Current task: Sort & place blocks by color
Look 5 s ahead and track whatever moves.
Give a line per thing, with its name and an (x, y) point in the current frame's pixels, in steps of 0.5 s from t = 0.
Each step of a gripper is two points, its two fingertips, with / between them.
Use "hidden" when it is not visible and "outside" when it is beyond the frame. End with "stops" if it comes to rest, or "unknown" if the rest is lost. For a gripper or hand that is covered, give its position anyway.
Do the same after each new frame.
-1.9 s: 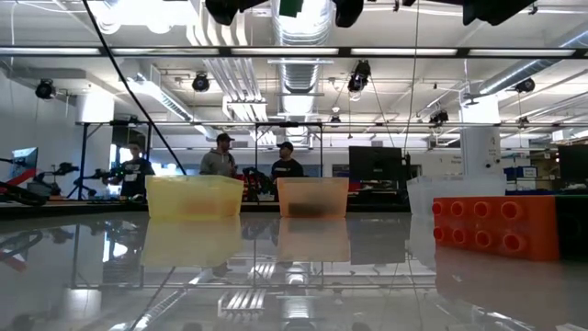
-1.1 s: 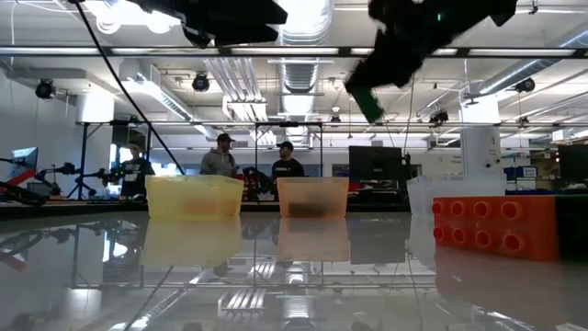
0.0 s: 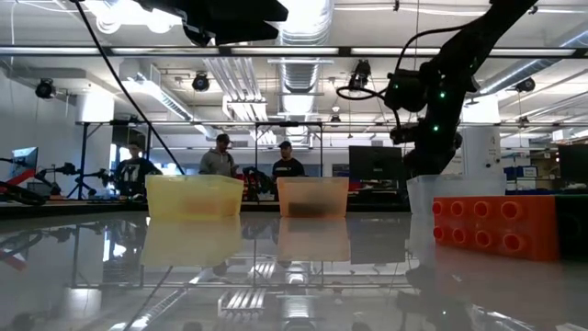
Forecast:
green block: (439, 189) (448, 205) (449, 208) (449, 208) (449, 208) (449, 208) hidden hidden hidden hidden (449, 208)
orange block: (495, 226) (495, 226) (495, 226) (495, 226) (495, 226) (495, 226) (496, 226) (491, 221) (460, 191) (374, 105) (311, 33)
robot's left gripper: (275, 33)/(283, 17) (275, 35)/(284, 18) (275, 35)/(284, 19) (275, 35)/(284, 18) (262, 25)/(267, 8) (250, 7)/outside (251, 10)/outside (251, 10)/outside (250, 10)/outside outside outside
robot's right gripper: (422, 191)/(428, 183) (399, 155)/(409, 156) (380, 78)/(387, 100) (395, 64)/(402, 94) (418, 110)/(440, 130) (443, 181)/(465, 182) (449, 226)/(465, 214) (444, 236)/(453, 229) (407, 203)/(415, 201) (341, 76)/(345, 80) outside/(286, 8)

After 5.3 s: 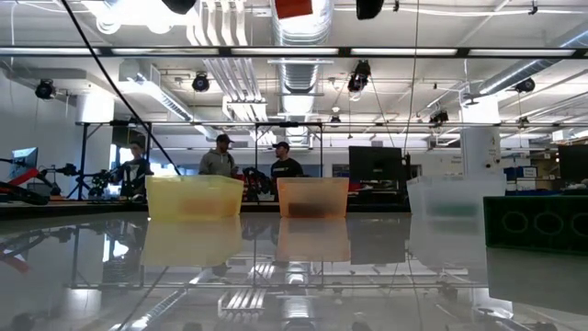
orange block: (293, 3) hidden hidden hidden (261, 99) (206, 150) (194, 169) (198, 177) (198, 186) (198, 195) (198, 202)
robot's left gripper: outside outside outside outside (284, 44)/(287, 37) (207, 155)/(211, 156) (188, 173)/(191, 174) (193, 183)/(198, 184) (199, 181)/(205, 182) (214, 147)/(219, 146) (262, 75)/(265, 67)
robot's right gripper: outside outside outside outside outside outside outside/(358, 12) (357, 8)/(361, 22) (357, 8)/(361, 23) (364, 37)/(369, 58) (406, 86)/(410, 124)

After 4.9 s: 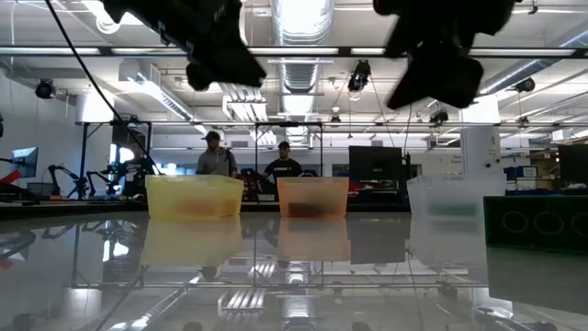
green block: (541, 222) (541, 222) (541, 222) (502, 183) (463, 143) (424, 104) (437, 150) (450, 197) stops
robot's left gripper: (258, 88)/(262, 81) (258, 73)/(260, 63) (259, 71)/(261, 62) (259, 72)/(262, 63) (265, 70)/(268, 60) (265, 68)/(268, 59) (265, 68)/(268, 59) (265, 68)/(268, 59) (253, 69)/(255, 61) (195, 78)/(190, 72) (155, 98)/(147, 92)
robot's right gripper: (382, 55)/(385, 99) (503, 180)/(500, 178) (531, 197)/(521, 194) (534, 233)/(528, 229) (468, 151)/(466, 150) (416, 106)/(419, 106) (435, 165)/(439, 164) (441, 187)/(446, 186) (425, 166)/(435, 165) (393, 90)/(395, 95) (430, 88)/(425, 91)

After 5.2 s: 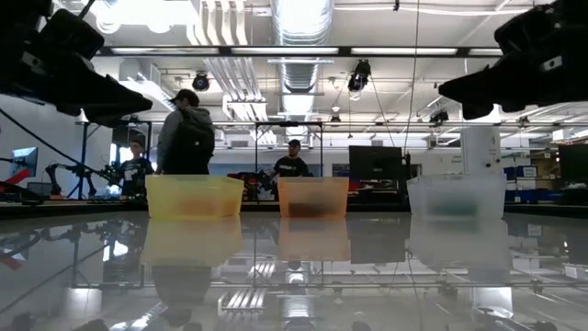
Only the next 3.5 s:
robot's left gripper: (149, 103)/(141, 98) (138, 87)/(137, 86) (137, 84)/(137, 84) (138, 91)/(138, 91) (138, 101)/(138, 100) (138, 110)/(138, 110) (138, 118)/(138, 118) (137, 127)/(137, 127)
robot's right gripper: (441, 86)/(438, 88) (453, 71)/(453, 71) (473, 73)/(473, 73) (481, 66)/(481, 66) stops

